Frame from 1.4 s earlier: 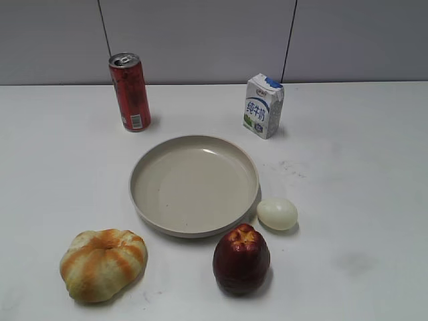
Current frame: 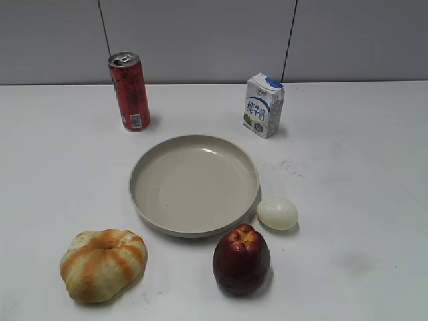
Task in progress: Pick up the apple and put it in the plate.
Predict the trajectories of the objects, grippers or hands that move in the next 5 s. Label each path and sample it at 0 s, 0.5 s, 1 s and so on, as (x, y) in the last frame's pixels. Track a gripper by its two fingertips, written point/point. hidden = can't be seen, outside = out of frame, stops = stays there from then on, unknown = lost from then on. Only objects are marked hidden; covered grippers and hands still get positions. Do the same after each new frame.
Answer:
dark red apple: (241, 259) (241, 259) (241, 259) (241, 259) (243, 255) (241, 229) (205, 159) (198, 179) (195, 181) stops
robot's right gripper: outside (423, 155)/outside (277, 214)/(318, 197) (228, 248)/(271, 219) (224, 263)/(262, 236) (227, 224)/(265, 197) (191, 158)/(228, 138) (184, 181)/(218, 160) (178, 142)/(216, 120) (309, 97)/(356, 85) outside

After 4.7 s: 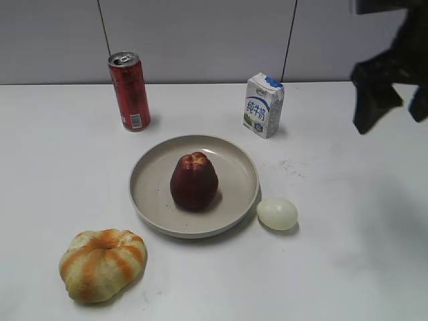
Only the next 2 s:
robot's right gripper: (372, 126)/(425, 115) outside outside outside outside

